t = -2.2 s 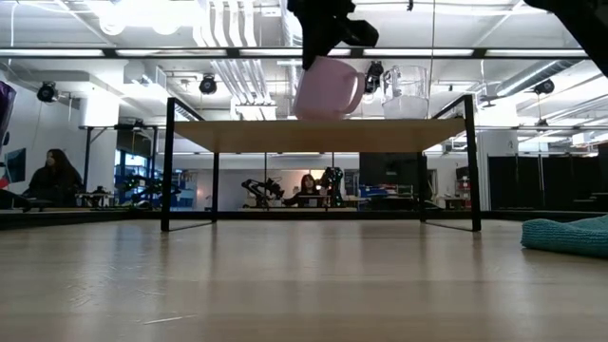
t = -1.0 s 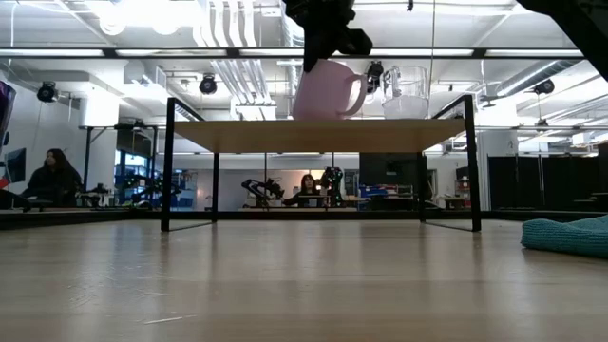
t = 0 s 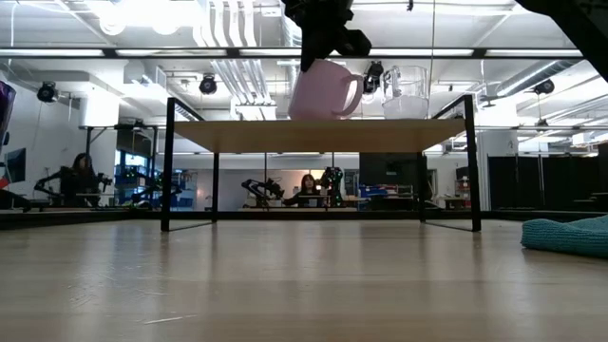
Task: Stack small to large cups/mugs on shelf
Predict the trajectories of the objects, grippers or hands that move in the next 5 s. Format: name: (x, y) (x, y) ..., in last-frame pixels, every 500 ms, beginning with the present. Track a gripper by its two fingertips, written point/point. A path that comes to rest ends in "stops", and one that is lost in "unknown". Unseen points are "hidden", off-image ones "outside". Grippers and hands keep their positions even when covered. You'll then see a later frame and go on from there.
robot's left gripper: outside outside outside outside outside outside outside outside outside (83, 2)/outside outside
robot's right gripper: (305, 72)/(305, 72) (301, 70)/(309, 76) (292, 63)/(300, 70) (304, 1)/(312, 12) outside outside outside outside outside outside outside

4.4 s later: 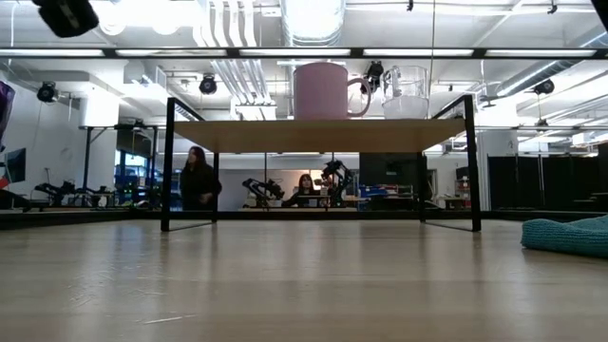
purple faceted tumbler: (4, 118) (4, 118) (4, 118) (4, 118) (4, 118) (4, 118) (4, 118) (4, 118) (5, 118) (19, 96) (33, 75)
robot's left gripper: outside outside outside outside outside outside outside (1, 84)/outside (26, 92)/(20, 88) (33, 105)/(32, 105) (59, 52)/(59, 52)

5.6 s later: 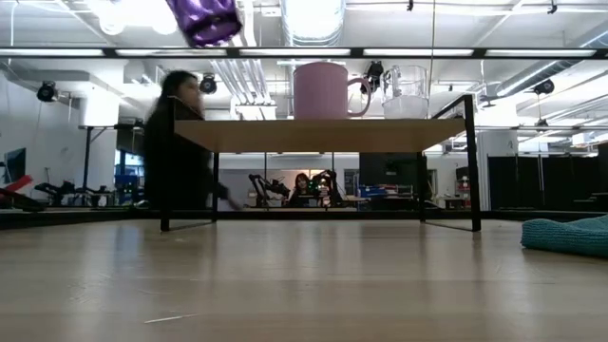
purple faceted tumbler: (201, 10) (226, 60) (236, 75) (246, 83) (251, 85) stops
robot's left gripper: outside (215, 41)/(215, 41) (227, 69)/(227, 69) (235, 69)/(236, 67) (235, 67)/(236, 64) (225, 41)/(226, 38) outside outside outside outside outside

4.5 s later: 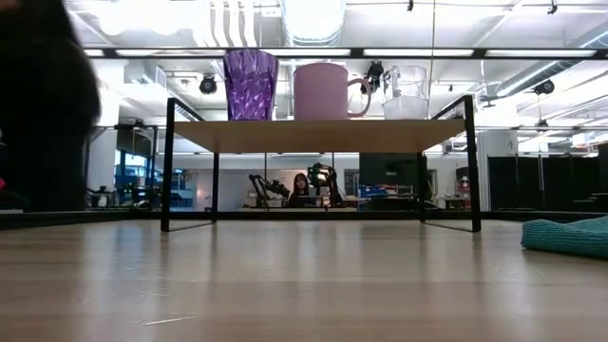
robot's left gripper: outside outside outside outside (134, 30)/(129, 21) (151, 55)/(147, 46) (153, 67)/(148, 58) (155, 84)/(150, 75) (156, 88)/(152, 80) (156, 89)/(152, 81) (156, 78)/(152, 70)
robot's right gripper: outside outside outside outside outside outside (520, 6)/(508, 19) (518, 35)/(507, 47) (515, 55)/(505, 67) (521, 90)/(511, 101) (528, 89)/(518, 100)

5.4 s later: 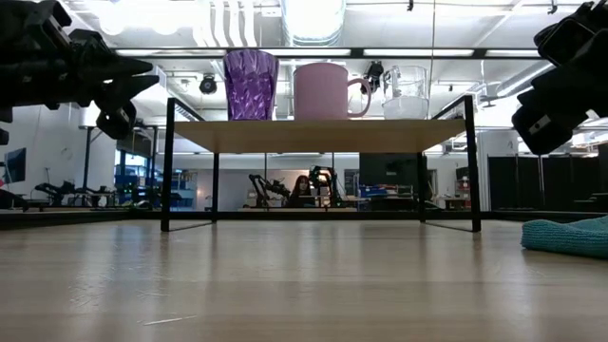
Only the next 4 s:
robot's right gripper: (528, 89)/(517, 99) (557, 42)/(544, 56) (592, 24)/(572, 37) outside stops

